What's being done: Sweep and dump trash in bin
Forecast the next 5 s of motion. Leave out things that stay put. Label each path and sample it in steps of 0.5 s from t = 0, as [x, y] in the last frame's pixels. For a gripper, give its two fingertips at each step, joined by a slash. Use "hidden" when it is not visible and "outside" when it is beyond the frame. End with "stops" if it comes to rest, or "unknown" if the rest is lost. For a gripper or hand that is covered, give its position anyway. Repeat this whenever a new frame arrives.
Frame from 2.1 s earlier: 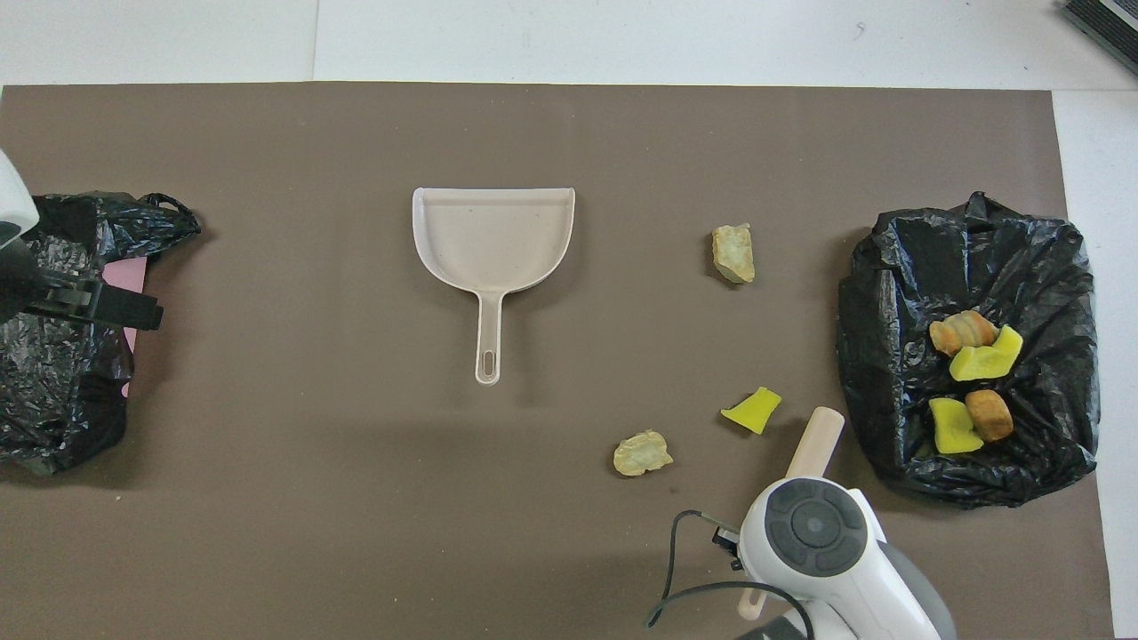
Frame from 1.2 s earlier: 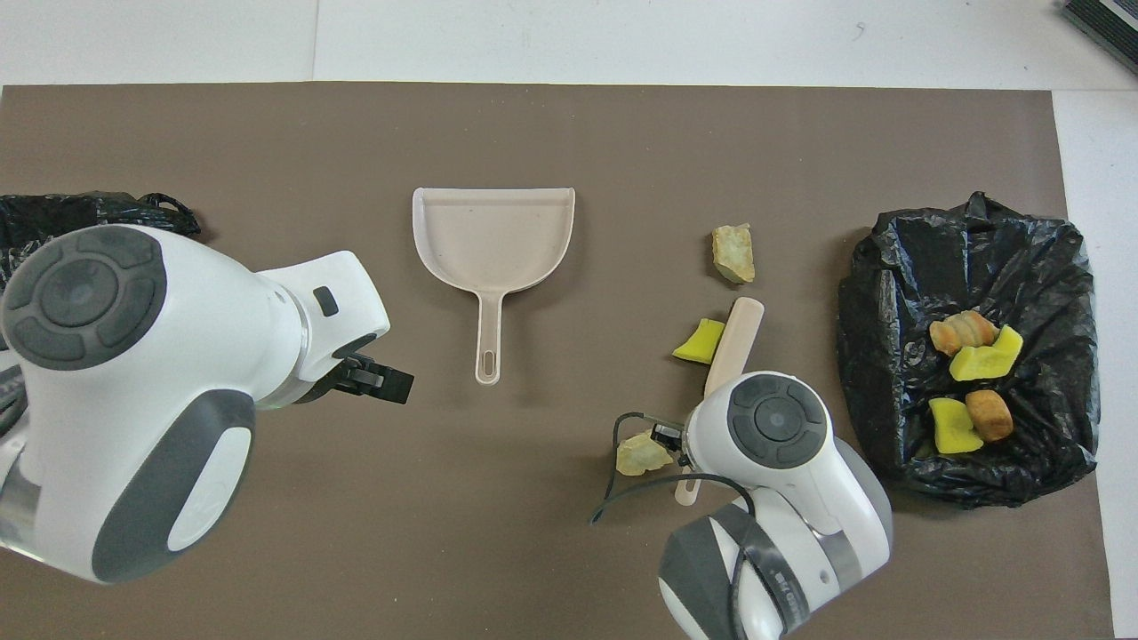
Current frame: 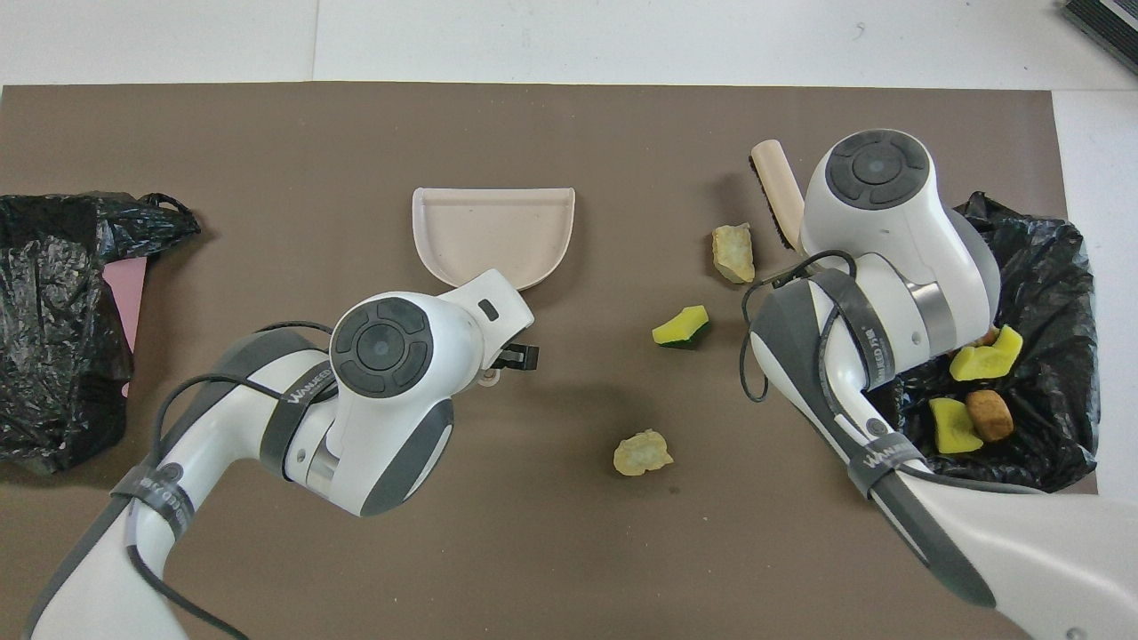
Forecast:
beige dustpan: [493, 270] [493, 270] [498, 269] [508, 267] [499, 267] [459, 252] [431, 250] [401, 272] [431, 344] [474, 387] [493, 394]
beige hand brush: [802, 240] [762, 288] [723, 341] [696, 399] [715, 419] hidden [695, 468] [687, 473] [692, 482] [684, 487] [646, 479]
yellow sponge piece: [681, 325] [676, 331] [655, 365] [620, 424] [613, 430] [613, 430] [613, 430] [613, 430] [613, 430] [612, 430] [590, 425]
striped croissant piece: [733, 252] [719, 272] [679, 322] [638, 372] stops
rounded pastry piece: [642, 453] [642, 453] [642, 455] [643, 459] [644, 459] [644, 459] [644, 459] [644, 459] [644, 459] [640, 459] [616, 451]
robot's left gripper: [514, 350]/[447, 341] [517, 341]/[464, 335] [503, 341]/[480, 339] [500, 340]/[477, 337] [484, 341]/[462, 338] [409, 326]/[386, 319] [322, 345]/[304, 330] [265, 357]/[257, 335] [325, 388]/[321, 365] [386, 407]/[384, 385] [398, 414]/[397, 391]
robot's right gripper: [828, 290]/[810, 296] [792, 337]/[776, 344] [740, 406]/[724, 414] [718, 458]/[700, 464] [747, 477]/[728, 481] [728, 523]/[707, 524] [700, 542]/[680, 542] [695, 539]/[676, 537] [703, 543]/[683, 540] [692, 560]/[673, 558] [632, 540]/[616, 532]

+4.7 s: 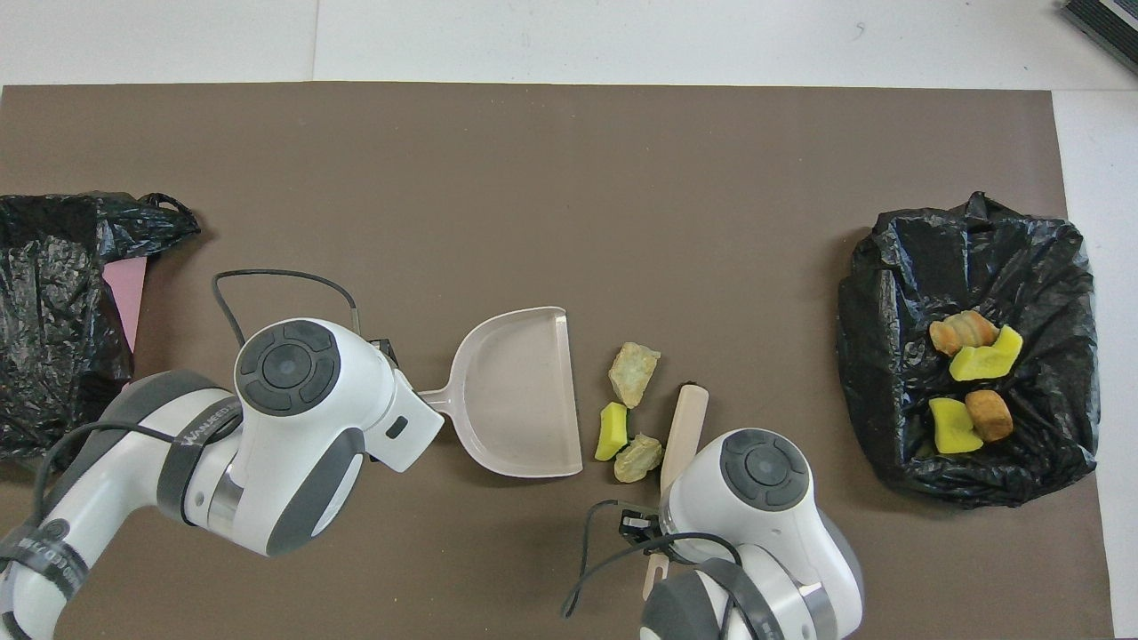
beige dustpan: [489, 393] [495, 394] [496, 395] [493, 392] [490, 389] [482, 386] [482, 386] [482, 386] [430, 335] [339, 292] [214, 293]
beige hand brush: [676, 489] [625, 472] [577, 459] [578, 429] [613, 385] [623, 382] [609, 419] [615, 442] [585, 523] [538, 577] [540, 583]
yellow sponge piece: [612, 430] [575, 421] [528, 400] [525, 399] [517, 398] [511, 396] [498, 414] [498, 414] [438, 365] [351, 325] [229, 325]
striped croissant piece: [633, 373] [627, 369] [592, 347] [581, 321] [575, 322] [566, 329] [526, 357] [526, 357] [461, 307] [374, 262] [262, 263]
rounded pastry piece: [638, 459] [600, 446] [547, 431] [550, 430] [549, 425] [546, 423] [544, 423] [544, 423] [484, 371] [402, 330] [280, 337]
robot's left gripper: [396, 413]/[395, 390] [406, 414]/[405, 392] [408, 413]/[407, 391] [404, 410]/[402, 388] [399, 408]/[397, 386] [398, 408]/[396, 386] [398, 408]/[396, 386] [392, 405]/[389, 383] [330, 367]/[326, 344] [225, 325]/[221, 301] [81, 311]/[78, 284]
robot's right gripper: [669, 553]/[650, 548] [602, 529]/[585, 520] [552, 518]/[534, 511] [611, 486]/[591, 487] [691, 399]/[674, 404] [643, 442]/[626, 448] [648, 486]/[629, 492] [623, 558]/[603, 562] [606, 615]/[585, 617] outside outside

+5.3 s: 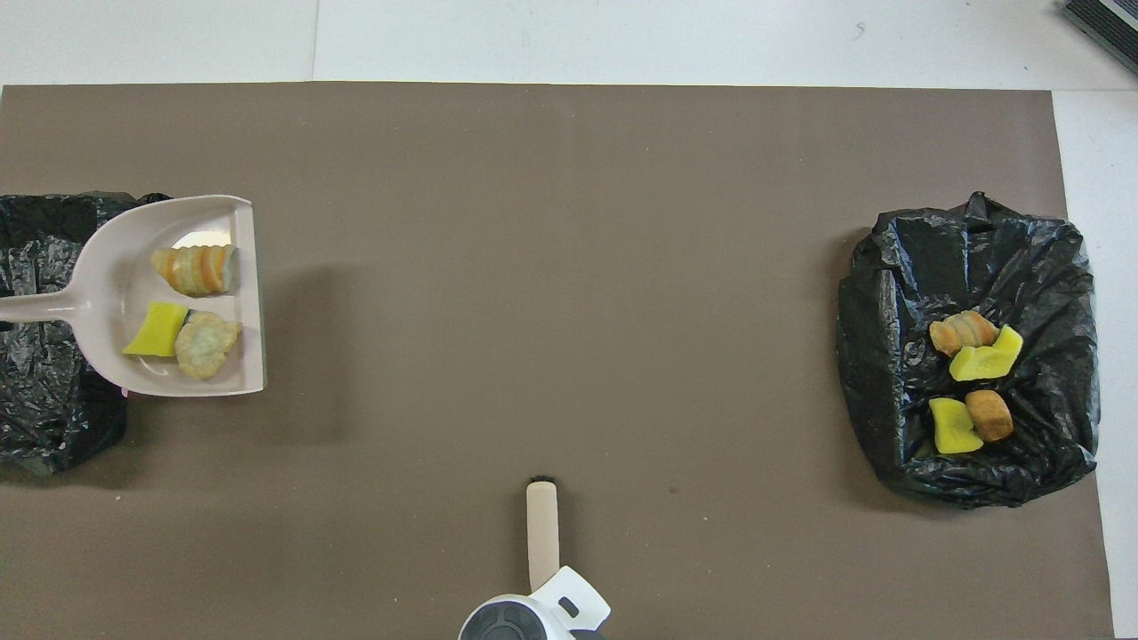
beige dustpan: [140, 297] [5, 330] [0, 300] [2, 267] hidden [4, 314] [60, 257] [177, 248] [331, 259] [456, 274] [546, 302]
yellow sponge piece: [156, 329] hidden hidden [3, 341] [2, 343] hidden hidden [2, 343] hidden [2, 343] [2, 343]
striped croissant piece: [196, 268] [10, 302] hidden [25, 293] [23, 292] [23, 292] hidden [23, 292] hidden [23, 292] [23, 292]
rounded pastry piece: [206, 345] [15, 380] hidden [57, 384] [57, 384] [57, 384] [57, 384] [57, 384] [57, 384] hidden [57, 384]
robot's left gripper: outside outside outside outside outside outside outside [80, 338]/[54, 323] [294, 347]/[268, 340] [465, 343]/[441, 341] [554, 373]/[527, 373]
robot's right gripper: outside outside outside [607, 553]/[534, 546] [673, 451]/[597, 439] [781, 354]/[699, 343] [946, 297]/[856, 280] [960, 285]/[866, 274] [980, 282]/[885, 273] [1010, 271]/[913, 264] [1038, 294]/[939, 285]

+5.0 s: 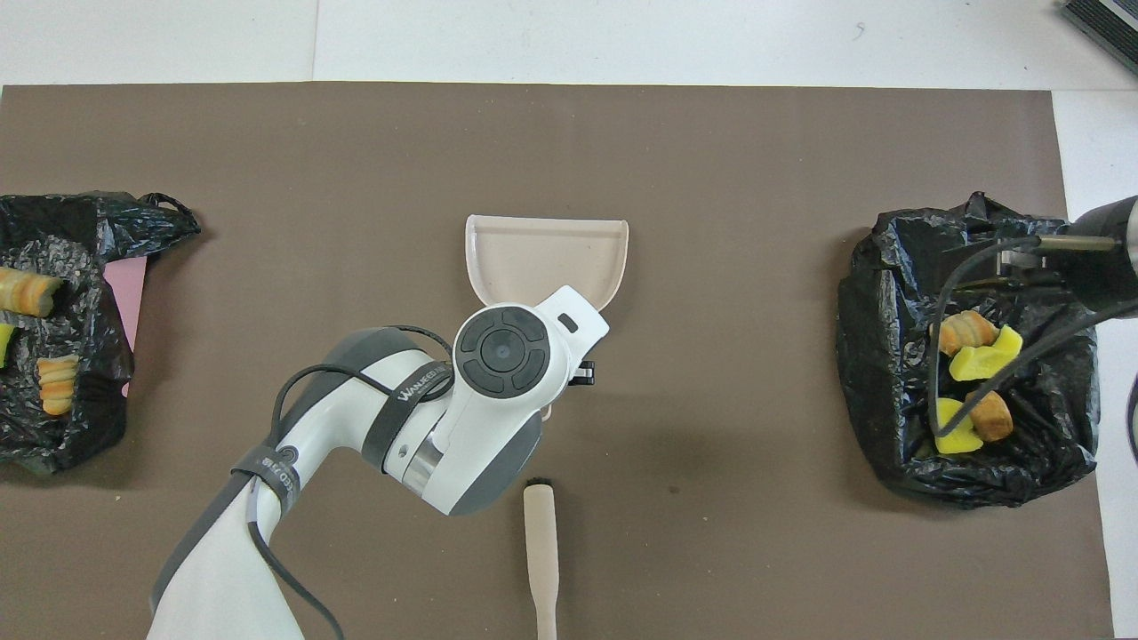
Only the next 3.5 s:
robot's left gripper: [553, 373]/[528, 373] [529, 320]/[460, 327] [429, 263]/[360, 266] [330, 240]/[256, 235] [220, 245]/[136, 241] [180, 278]/[87, 274] [155, 298]/[59, 293] [137, 305]/[39, 296]

